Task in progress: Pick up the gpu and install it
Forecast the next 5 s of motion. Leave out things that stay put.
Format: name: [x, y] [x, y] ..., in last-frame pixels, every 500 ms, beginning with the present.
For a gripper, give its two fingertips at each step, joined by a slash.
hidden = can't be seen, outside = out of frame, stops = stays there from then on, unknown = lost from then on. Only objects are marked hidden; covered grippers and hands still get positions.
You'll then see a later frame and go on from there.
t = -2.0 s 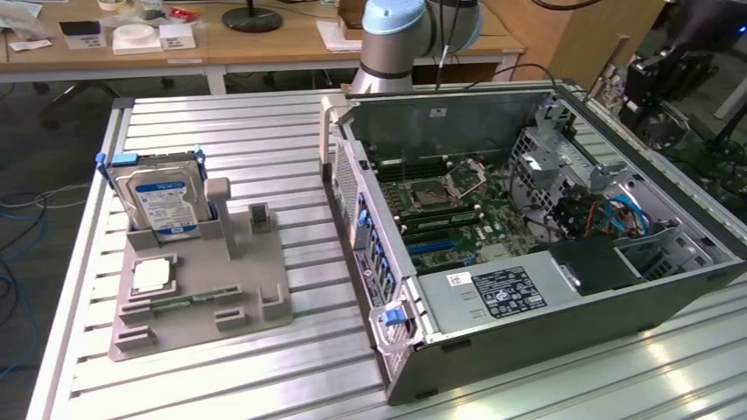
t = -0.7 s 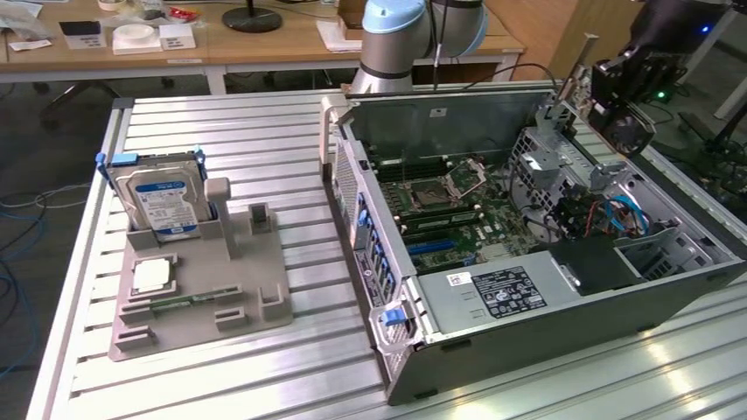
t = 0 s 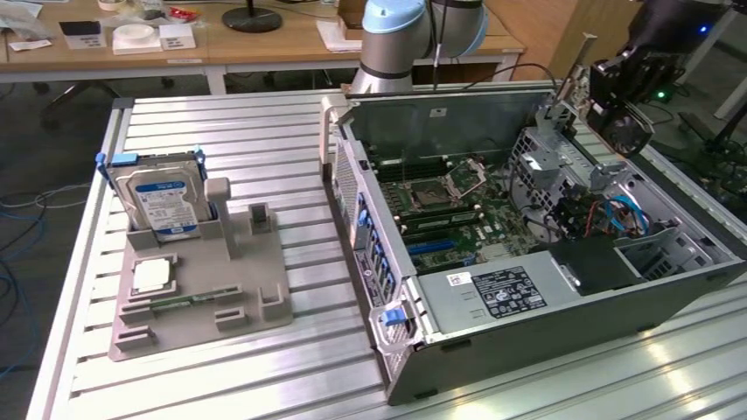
graphics card: [607, 105] [605, 105] [604, 105] [604, 105] [602, 105] [599, 106] [596, 106] [593, 106] [589, 107] [585, 107] [581, 108]
robot gripper: [598, 117]/[607, 113] [596, 117]/[605, 114] [595, 118]/[605, 114] [595, 118]/[605, 114] [594, 118]/[603, 114] [591, 118]/[600, 114] [588, 119]/[597, 115] [585, 119]/[594, 115] [581, 119]/[590, 116] [577, 120]/[586, 117] [573, 120]/[582, 117]

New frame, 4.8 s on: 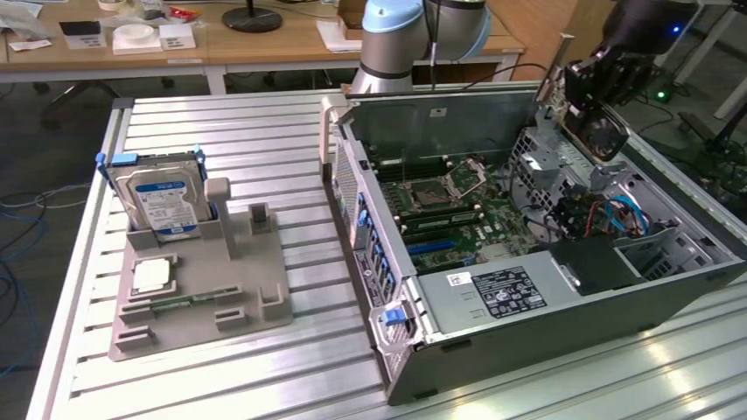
graphics card: [582, 107] [579, 108] [575, 108] [571, 108] [566, 109] [562, 109] [557, 110] [552, 111] [546, 111] [541, 111] [537, 111]
robot gripper: [574, 120]/[584, 117] [571, 120]/[580, 117] [567, 121]/[576, 117] [563, 121]/[572, 118] [558, 122]/[567, 118] [554, 122]/[563, 119] [549, 123]/[558, 119] [544, 123]/[553, 120] [538, 124]/[547, 120] [533, 124]/[542, 120] [529, 124]/[538, 121]

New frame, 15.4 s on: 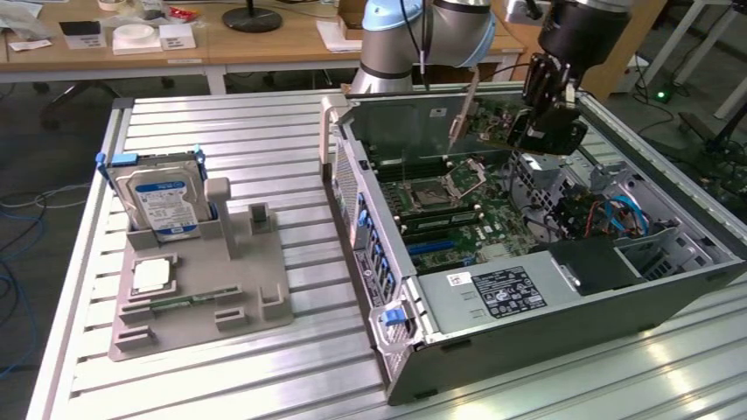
graphics card: [519, 125] [519, 128] [519, 131] [517, 135] [515, 141] [514, 144] [512, 147] [508, 150] [506, 154] [502, 157] [497, 159]
robot gripper: [532, 138]/[532, 131] [532, 139]/[532, 132] [532, 142]/[531, 135] [529, 144]/[528, 137] [527, 149]/[526, 142] [526, 151]/[524, 144] [523, 154]/[522, 147] [520, 157]/[519, 150] [518, 161]/[517, 154] [514, 164]/[513, 157] [508, 166]/[507, 159]

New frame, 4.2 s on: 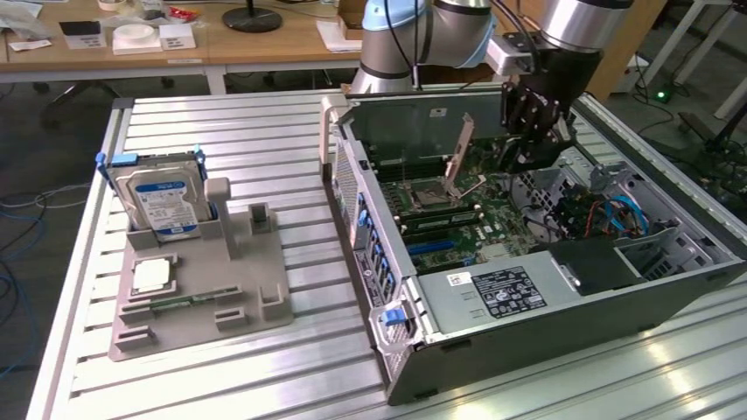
graphics card: [505, 155] [500, 157] [495, 160] [490, 162] [486, 164] [482, 167] [478, 169] [475, 173] [470, 177] [466, 182] [461, 187]
robot gripper: [517, 162]/[516, 155] [512, 164]/[510, 157] [506, 167]/[505, 160] [501, 169]/[499, 162] [496, 171]/[495, 164] [493, 174]/[492, 167] [489, 176]/[488, 169] [485, 180]/[484, 173] [481, 185]/[480, 177] [476, 189]/[475, 182] [472, 194]/[470, 187]

